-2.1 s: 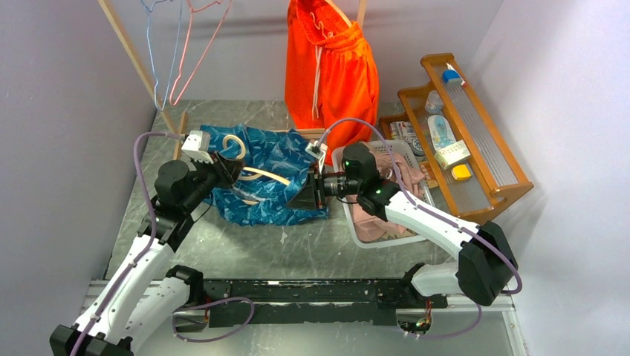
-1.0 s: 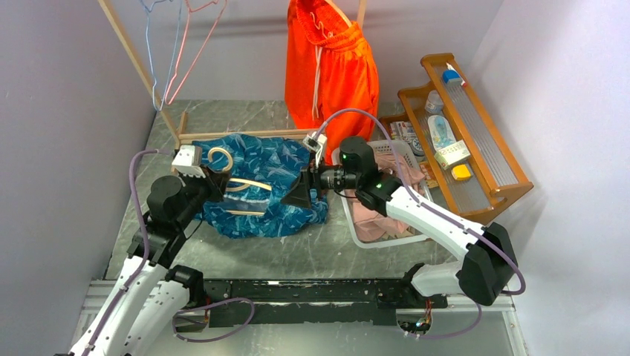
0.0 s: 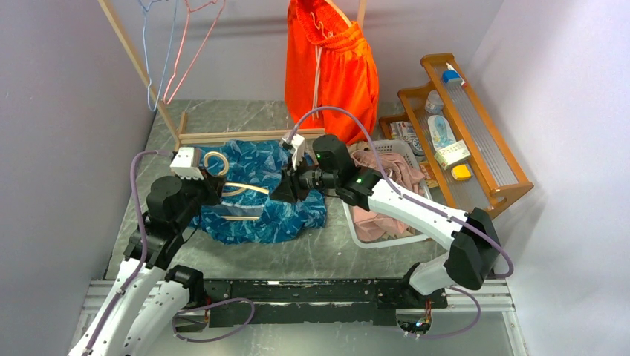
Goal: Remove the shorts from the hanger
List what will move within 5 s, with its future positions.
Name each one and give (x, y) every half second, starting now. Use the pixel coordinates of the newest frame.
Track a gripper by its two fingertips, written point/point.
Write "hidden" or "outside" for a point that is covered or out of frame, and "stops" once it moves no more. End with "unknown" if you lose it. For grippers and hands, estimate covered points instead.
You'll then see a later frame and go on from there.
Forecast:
blue patterned shorts: (259, 191) (258, 192) (257, 193) (257, 194) (253, 202) (250, 208) stops
beige hanger with thick hook: (233, 193) (231, 192) (231, 193) (231, 194) (224, 196) (219, 193) (221, 191) (234, 194) (242, 196) (244, 193) (256, 180)
robot's left gripper: (222, 176)/(224, 176) (218, 176)/(220, 176) (218, 177)/(220, 177) (218, 178)/(220, 178) (199, 183)/(201, 183) (186, 185)/(187, 185) (190, 181)/(191, 180) (212, 176)/(213, 176) (220, 176)/(222, 176) (219, 175)/(225, 175) (202, 175)/(224, 174)
robot's right gripper: (271, 196)/(274, 191) (269, 195)/(276, 187) (267, 197)/(276, 188) (272, 189)/(272, 189) (284, 201)/(284, 201) (285, 206)/(285, 206) (285, 209)/(295, 199) (279, 199)/(288, 181) (268, 206)/(273, 196) (268, 204)/(271, 201) (282, 200)/(285, 197)

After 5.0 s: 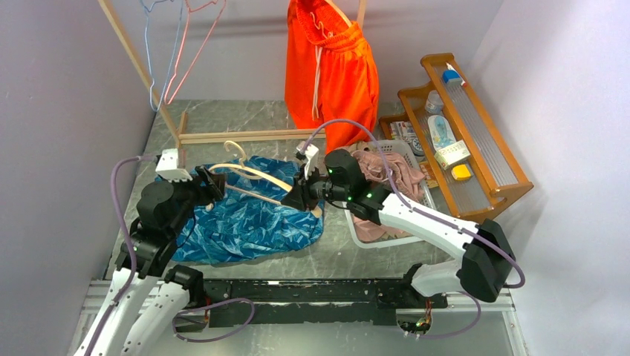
beige hanger with thick hook: (256, 180) (274, 140) (287, 94) (270, 61) (255, 40) (253, 33) (257, 30) (256, 28) (255, 29) (253, 35) (260, 41)
robot's left gripper: (202, 175)/(224, 174) (181, 185)/(212, 179) (182, 186)/(214, 181) (172, 186)/(204, 178) (174, 186)/(206, 178) stops
robot's right gripper: (282, 200)/(284, 197) (301, 168)/(305, 166) (295, 124)/(300, 122) (271, 85)/(277, 84) (254, 66)/(260, 65) (252, 63)/(258, 62) (256, 58)/(262, 57) (254, 58)/(260, 57) (254, 63)/(260, 62) (242, 81)/(261, 76) (268, 132)/(289, 121)

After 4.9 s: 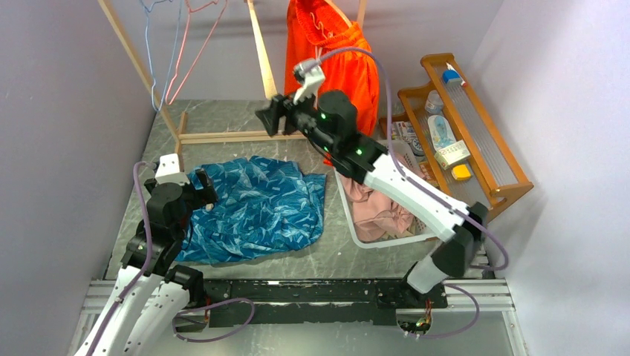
blue patterned shorts: (251, 209) (250, 209) (247, 210) (244, 210) (245, 209) (254, 197) (281, 187) (281, 205) (281, 205) (281, 203) (291, 201)
robot's left gripper: (178, 185)/(210, 179) (177, 186)/(209, 179) (162, 193)/(193, 179) (142, 205)/(170, 184) (135, 208)/(162, 185) (137, 207)/(165, 185) stops
robot's right gripper: (257, 111)/(278, 101) (274, 186)/(291, 172) (248, 222)/(258, 201) (226, 231)/(232, 206) (243, 220)/(245, 214) (267, 200)/(267, 200) (310, 163)/(310, 163) (289, 183)/(292, 182) (284, 197)/(310, 191) (277, 197)/(296, 191) (299, 202)/(302, 201)

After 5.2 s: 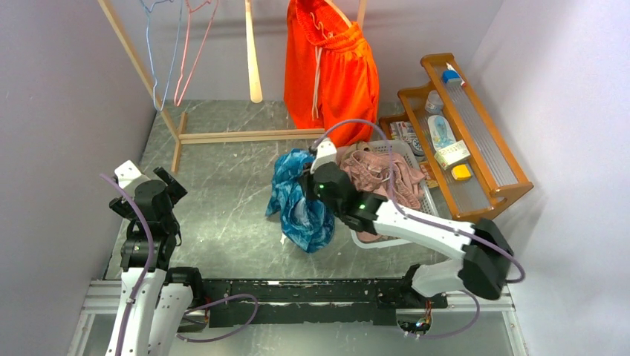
blue patterned shorts: (301, 201) (333, 193) (366, 185) (382, 190) (379, 195) (379, 195) (382, 198) stops
robot's right gripper: (300, 177)/(304, 176) (348, 137)/(352, 137) (390, 143)/(394, 144) (403, 176)/(407, 178) (386, 196)/(389, 198) (385, 155)/(412, 170) (364, 160)/(382, 166) (360, 173)/(381, 182) (366, 150)/(392, 159) (363, 177)/(390, 186) (365, 160)/(392, 165)

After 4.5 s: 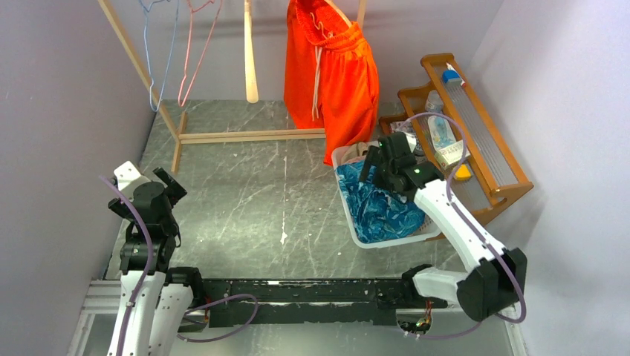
orange shorts: (332, 77) (332, 77) (332, 77) (332, 77) (331, 77) (326, 77) (310, 80) (306, 80) stops
wooden hanger with metal hook: (329, 14) (329, 14) (329, 14) (329, 14) (328, 13) (322, 12) (298, 14) stops
robot's left gripper: (138, 201)/(167, 181) (139, 200)/(168, 180) (150, 195)/(180, 179) (156, 192)/(186, 178) stops
robot's right gripper: (363, 177)/(390, 185) (365, 159)/(392, 164) (364, 105)/(396, 107) (362, 65)/(396, 62) (348, 54)/(370, 50) (341, 49)/(346, 48) (312, 55)/(318, 53) (300, 60)/(315, 55) (306, 53)/(310, 52) stops

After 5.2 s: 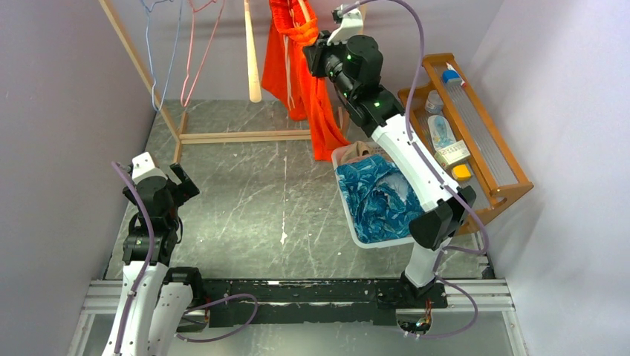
orange shorts: (301, 75) (298, 81) (301, 96) (305, 146) (294, 166) (284, 166) (278, 167) stops
wooden hanger with metal hook: (298, 10) (297, 14) (298, 38) (297, 113) (273, 170) (258, 177) (251, 182) (248, 182) (248, 184) (247, 184) (239, 187)
robot's left gripper: (156, 192)/(186, 178) (156, 192)/(186, 178) (156, 192)/(186, 178) (155, 192)/(186, 178) (161, 189)/(192, 177) (216, 176)/(237, 180) (233, 176)/(244, 181) (234, 171)/(242, 176) (238, 174)/(241, 176) (240, 175)/(242, 176) (230, 174)/(231, 174)
robot's right gripper: (304, 47)/(308, 47) (304, 53)/(308, 53) (311, 76)/(314, 75) (317, 149)/(320, 148) (289, 209)/(291, 208) (282, 209)/(284, 208) (278, 212)/(279, 211) (275, 213)/(276, 211) (273, 213)/(274, 212) (272, 214)/(273, 213) (267, 212)/(272, 200)

